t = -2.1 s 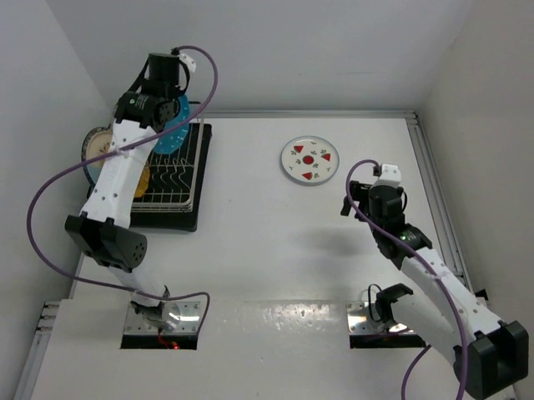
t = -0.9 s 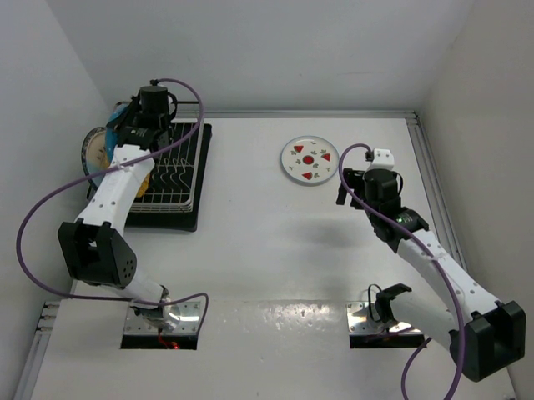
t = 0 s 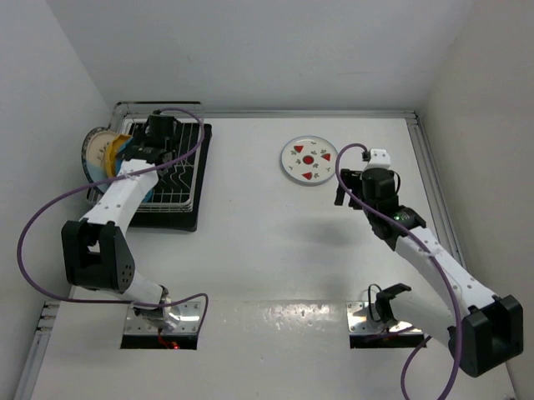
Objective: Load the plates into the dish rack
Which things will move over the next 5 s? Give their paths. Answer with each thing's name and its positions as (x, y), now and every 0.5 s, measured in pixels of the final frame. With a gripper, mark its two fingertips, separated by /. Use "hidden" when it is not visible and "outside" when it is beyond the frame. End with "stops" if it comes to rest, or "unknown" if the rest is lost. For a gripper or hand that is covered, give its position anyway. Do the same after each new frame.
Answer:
white watermelon-pattern plate: (310, 160) (310, 160) (309, 160) (305, 157) (289, 215) (285, 228) (285, 228) (280, 225) (266, 208) (247, 186) (229, 158)
robot's left gripper: (119, 157)/(119, 157) (108, 148)/(126, 157) (110, 126)/(132, 136) (131, 130)/(153, 141) (231, 167)/(245, 179) (255, 218)/(266, 227) (258, 225)/(259, 226) (253, 214)/(254, 215) (247, 182)/(247, 182) (235, 167)/(236, 167) (214, 143)/(215, 144)
robot's right gripper: (339, 189)/(367, 190) (328, 190)/(357, 191) (322, 166)/(342, 174) (330, 169)/(331, 170) (318, 213)/(319, 213) (315, 226)/(316, 226) (313, 221)/(314, 221) (302, 219)/(308, 219) (291, 215)/(305, 214) (284, 204)/(298, 203) (290, 192)/(306, 192)

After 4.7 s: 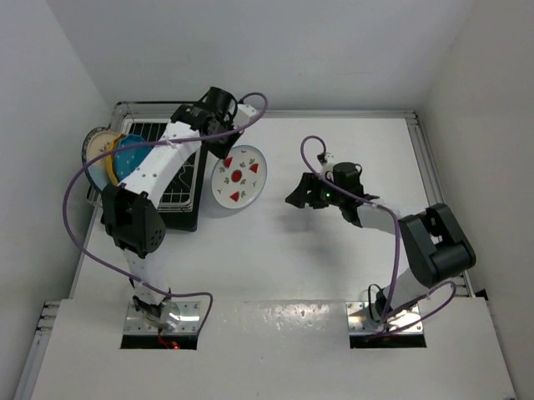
white watermelon-pattern plate: (239, 177) (222, 146) (187, 125) (153, 130) (139, 146) (135, 146) (140, 160) (144, 166) stops
robot's left gripper: (225, 155)/(226, 156) (205, 124)/(206, 125) (164, 100)/(165, 100) (122, 107)/(123, 107) (122, 125)/(123, 125) (117, 124)/(118, 124) (123, 137)/(123, 137) (126, 145)/(135, 150) (124, 113)/(150, 123) (152, 211)/(168, 226) (152, 226)/(170, 239)
robot's right gripper: (287, 199)/(302, 198) (292, 194)/(308, 193) (294, 199)/(311, 198) (292, 206)/(309, 205) (290, 200)/(308, 198) (292, 200)/(311, 197) (294, 202)/(313, 199) (295, 203)/(314, 200) (298, 204)/(321, 201) (322, 214)/(350, 213) (335, 241)/(363, 244)

